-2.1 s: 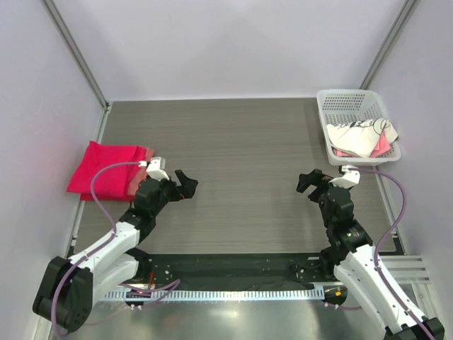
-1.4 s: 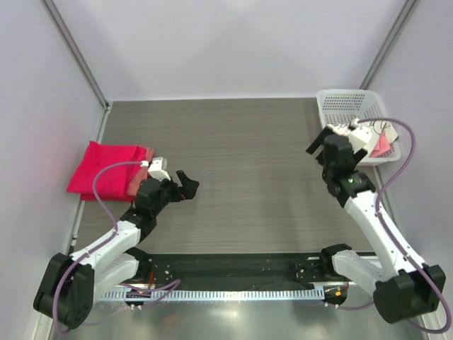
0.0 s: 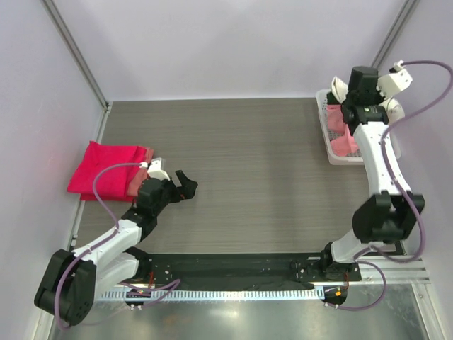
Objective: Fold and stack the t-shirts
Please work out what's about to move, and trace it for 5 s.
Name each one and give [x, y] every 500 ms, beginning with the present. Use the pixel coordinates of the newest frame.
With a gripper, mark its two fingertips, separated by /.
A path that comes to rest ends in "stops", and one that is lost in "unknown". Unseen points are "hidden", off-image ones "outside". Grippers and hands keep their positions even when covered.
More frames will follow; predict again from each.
white and green Charlie Brown t-shirt: [365, 98] [264, 87] [237, 132] [223, 171] [222, 172] [222, 172] [223, 172] [223, 174] [217, 179] [211, 180] [206, 178]
pink t-shirt: [345, 132] [342, 142] hidden [343, 142] stops
robot's left gripper: [176, 185]/[196, 182] [176, 185]/[196, 182] [175, 185]/[195, 181] [176, 184]/[196, 180] [184, 187]/[202, 180] [194, 194]/[207, 188] [208, 192]/[214, 190] [214, 191]/[214, 191] [211, 149]/[211, 148] [211, 151]/[211, 151] [209, 147]/[210, 146]
robot's right gripper: [363, 95]/[364, 96] [276, 76]/[278, 77] [251, 153]/[266, 158] [231, 198]/[240, 197] [220, 205]/[231, 204] [222, 200]/[223, 200] [222, 202]/[223, 202] [230, 202]/[231, 202] [240, 202]/[250, 203] [220, 219]/[237, 216] [220, 204]/[230, 205]

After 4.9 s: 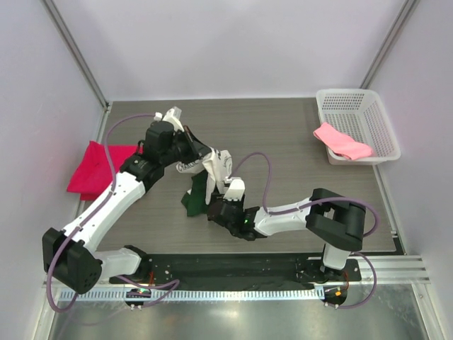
white and green Charlie Brown t-shirt: [207, 181] [202, 168] [205, 165] [226, 174] [226, 174] [226, 174] [227, 174] [229, 171] [231, 172] [232, 174] [240, 178]
robot's left gripper: [210, 149]/[210, 149] [197, 127]/[198, 127] [165, 120]/[166, 120] [180, 161]/[201, 153] [183, 175]/[203, 168] [178, 185]/[199, 180] [177, 182]/[197, 178] [185, 190]/[202, 188] [195, 185]/[196, 184] [158, 172]/[159, 171] [157, 184]/[170, 176]
robot's right gripper: [211, 207]/[228, 207] [238, 186]/[239, 185] [255, 155]/[256, 154] [260, 166]/[282, 168] [256, 193]/[269, 193] [259, 204]/[266, 205] [259, 199]/[260, 199] [268, 191]/[268, 191] [278, 183]/[279, 183] [307, 177]/[307, 178] [328, 183]/[328, 184]

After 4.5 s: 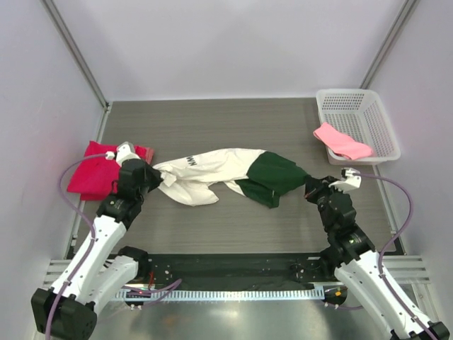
white and green Charlie Brown t-shirt: [232, 174] [241, 179] [249, 183] stops
robot's left gripper: [158, 172]/[159, 171] [157, 184]/[170, 176] [167, 190]/[183, 182] [163, 205]/[178, 196] [174, 194]/[175, 194] [178, 191]/[178, 191] [176, 156]/[180, 147] [171, 171]/[183, 160] [171, 179]/[180, 172] [171, 177]/[178, 171] [175, 167]/[175, 167]
robot's right gripper: [307, 177]/[307, 178] [328, 183]/[328, 184] [337, 190]/[337, 190] [336, 190]/[336, 190] [335, 189]/[336, 190] [335, 189]/[335, 190] [334, 190]/[334, 190] stops

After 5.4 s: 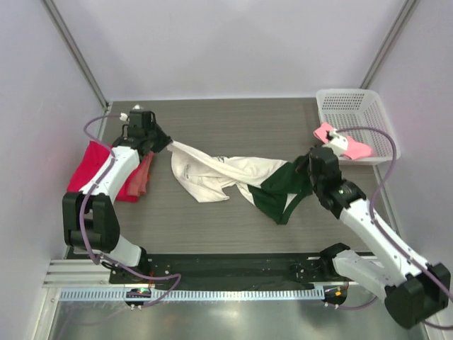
white and green Charlie Brown t-shirt: [242, 180] [246, 158] [275, 156] [266, 184] [232, 184] [236, 98] [232, 120] [237, 157] [238, 155] [237, 151] [237, 148]
robot's left gripper: [171, 141]/[171, 141] [157, 110]/[157, 109] [121, 95]/[121, 95] [111, 103]/[111, 102] [153, 102]/[153, 102] [122, 46]/[122, 46] [155, 141]/[155, 140] [162, 192]/[162, 192] [158, 183]/[158, 182] [159, 172]/[159, 172] [161, 167]/[161, 167]
robot's right gripper: [301, 159]/[302, 159] [307, 86]/[307, 87] [417, 84]/[417, 84] outside [301, 67]/[301, 68] outside [314, 118]/[315, 118] [312, 180]/[313, 180] [310, 168]/[310, 168] [308, 131]/[309, 131] [302, 120]/[302, 120]

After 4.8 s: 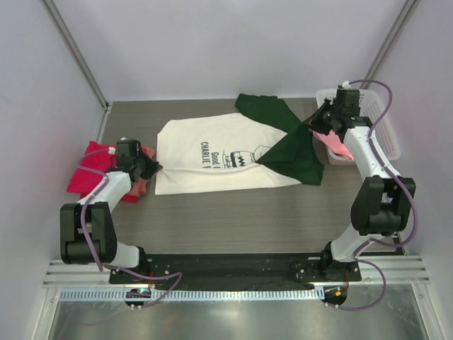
white and green Charlie Brown t-shirt: [237, 149] [237, 147] [237, 147] [237, 147] [237, 147] [238, 147] [236, 141] [232, 135] [238, 159] [241, 169] [241, 169]
robot's left gripper: [161, 167]/[161, 166] [160, 164]/[161, 164] [153, 170]/[165, 155] [154, 198]/[164, 183] [156, 195]/[162, 182] [159, 188]/[162, 181] [160, 188]/[160, 188] [142, 142]/[142, 142] [151, 196]/[151, 195] [143, 210]/[152, 191] [143, 168]/[157, 151]
robot's right gripper: [304, 123]/[305, 124] [299, 111]/[300, 112] [291, 126]/[303, 135] [306, 171]/[313, 179] [309, 168]/[314, 176] [317, 174]/[317, 175] [320, 174]/[320, 175] [318, 112]/[318, 112] [321, 181]/[321, 181] [325, 186]/[332, 196] [297, 131]/[309, 138]

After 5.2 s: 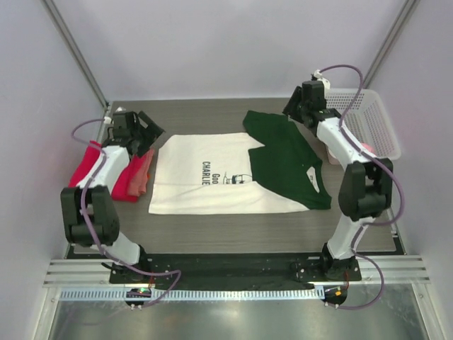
robot's left gripper: [150, 147]/[163, 131] [159, 143]/[172, 129] [158, 145]/[172, 132] [156, 146]/[170, 134] [162, 144]/[170, 136] [173, 142]/[173, 142] [176, 138]/[177, 138] [160, 135]/[175, 133] [155, 144]/[166, 137] [167, 137]/[169, 135] [165, 137]/[165, 136]
robot's right gripper: [285, 110]/[297, 115] [277, 110]/[289, 115] [280, 113]/[290, 118] [284, 113]/[285, 113] [290, 112]/[291, 112] stops

